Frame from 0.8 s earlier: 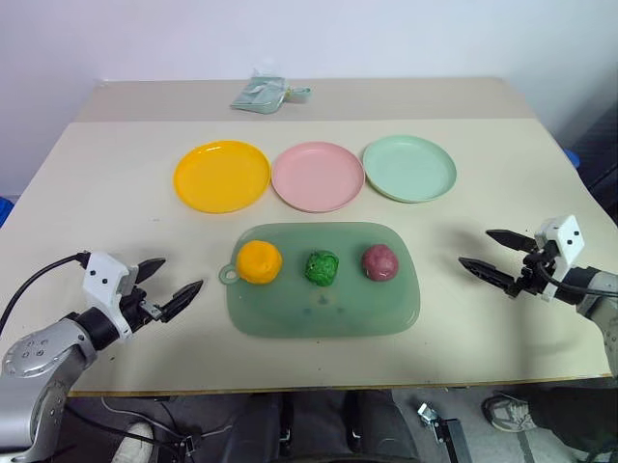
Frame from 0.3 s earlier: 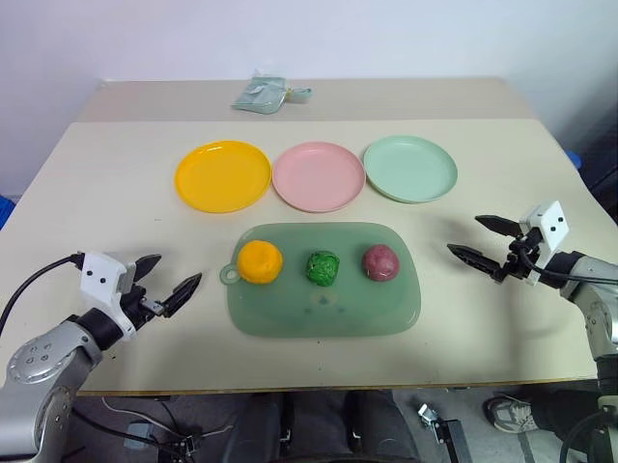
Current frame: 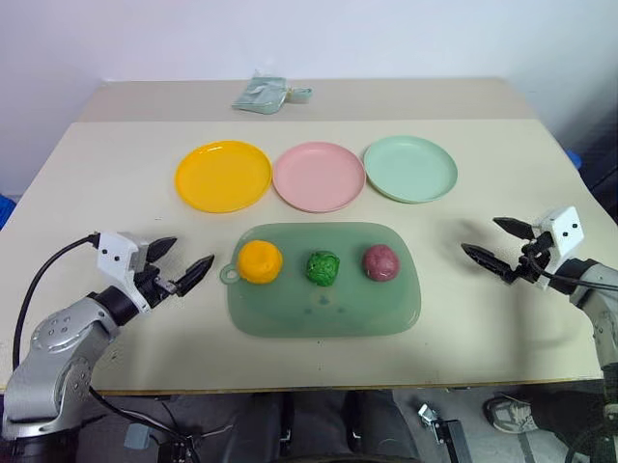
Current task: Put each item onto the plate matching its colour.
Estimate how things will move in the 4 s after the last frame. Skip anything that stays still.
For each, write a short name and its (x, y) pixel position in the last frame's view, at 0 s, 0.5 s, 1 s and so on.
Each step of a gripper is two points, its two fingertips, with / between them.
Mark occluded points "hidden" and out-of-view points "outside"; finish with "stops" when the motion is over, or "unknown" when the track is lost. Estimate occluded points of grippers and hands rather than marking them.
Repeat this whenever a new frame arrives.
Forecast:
yellow dough ball: (259, 261) (265, 260) (230, 200) (210, 169) (214, 178) (216, 177) (210, 178) (215, 177) (215, 177)
green dough ball: (322, 268) (327, 268) (330, 268) (328, 268) (326, 267) (345, 226) (420, 164) (433, 175) (429, 174)
dark pink dough ball: (380, 262) (385, 263) (388, 264) (386, 264) (382, 262) hidden (381, 262) (386, 263) (375, 244)
left gripper: (178, 238)/(214, 255) (256, 237)/(276, 273) (218, 185)/(246, 205) (190, 150)/(228, 159) (220, 189)/(254, 210) (274, 257)/(293, 300) (271, 260)/(292, 301) (269, 264)/(291, 306) (274, 257)/(295, 300)
right gripper: (492, 219)/(461, 244) (454, 250)/(430, 286) (440, 244)/(415, 279) (413, 235)/(388, 273) (366, 235)/(346, 275) (351, 210)/(336, 239) (428, 148)/(407, 163) (412, 181)/(385, 214) (384, 230)/(368, 257)

